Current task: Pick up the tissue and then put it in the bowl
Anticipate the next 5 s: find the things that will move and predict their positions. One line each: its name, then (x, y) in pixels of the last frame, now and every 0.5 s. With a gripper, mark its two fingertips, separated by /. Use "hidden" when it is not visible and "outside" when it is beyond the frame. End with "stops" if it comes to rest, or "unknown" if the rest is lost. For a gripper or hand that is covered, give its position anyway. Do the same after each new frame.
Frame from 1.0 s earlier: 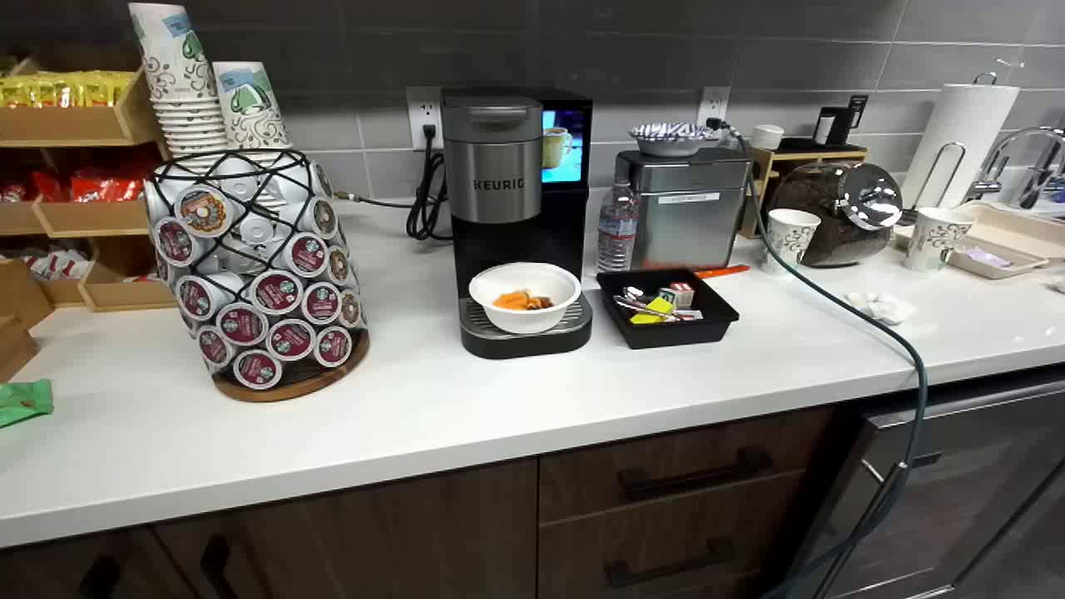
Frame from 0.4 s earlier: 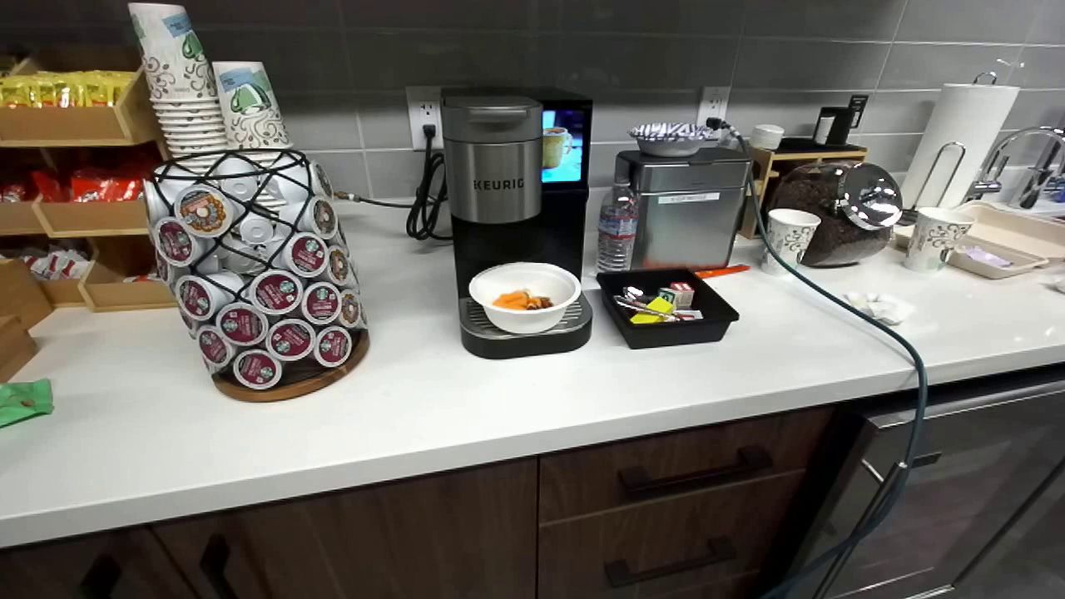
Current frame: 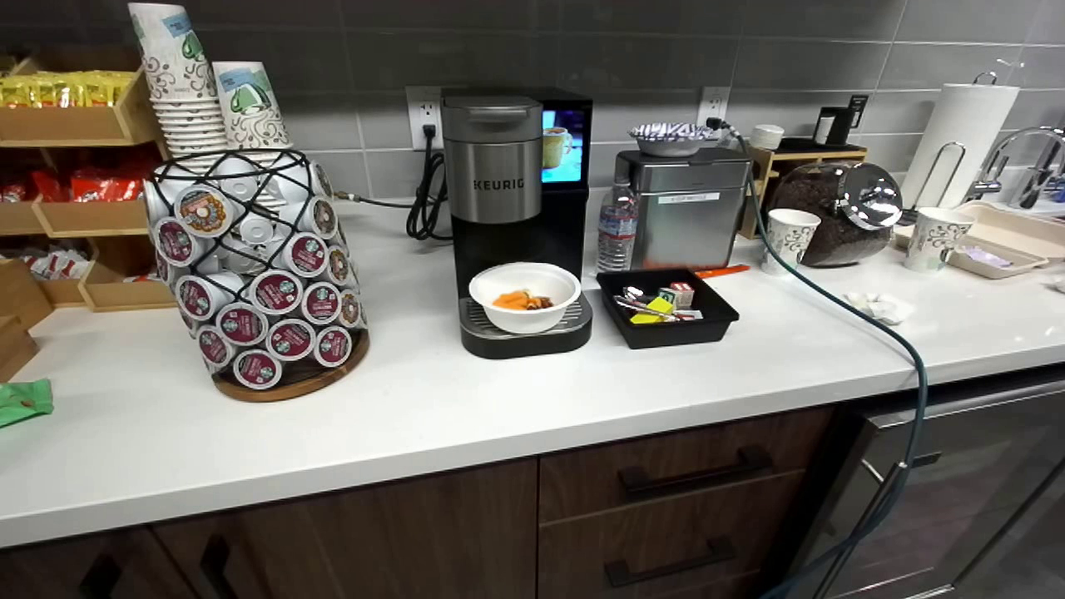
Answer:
crumpled white tissue: (879, 308) (879, 308) (879, 308) (879, 308) (879, 308) (879, 308) (879, 308) (879, 308) (879, 308) (892, 282) (921, 231)
black robot gripper: outside outside outside outside (1008, 178)/(1044, 178) (927, 249)/(975, 240) (904, 279)/(951, 270) (884, 305)/(927, 295) (880, 313)/(905, 306) (896, 287)/(907, 282) (930, 231)/(939, 229)

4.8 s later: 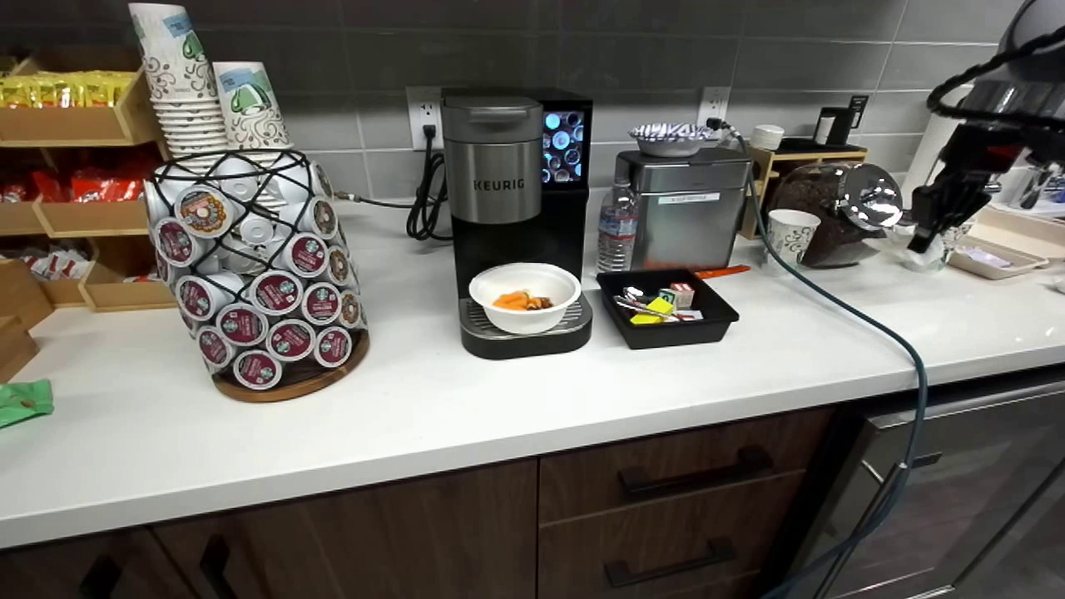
crumpled white tissue: (907, 250) (942, 204) (942, 169) (847, 157) (775, 99) (714, 78) (679, 110) (672, 133) stops
black robot gripper: (915, 250)/(924, 246) (952, 204)/(961, 202) (952, 169)/(961, 169) (857, 156)/(865, 159) (783, 106)/(789, 111) (721, 88)/(726, 92) (682, 94)/(693, 93) (677, 87)/(703, 83) (693, 97)/(726, 96) (774, 154)/(802, 151) (862, 205)/(885, 196)

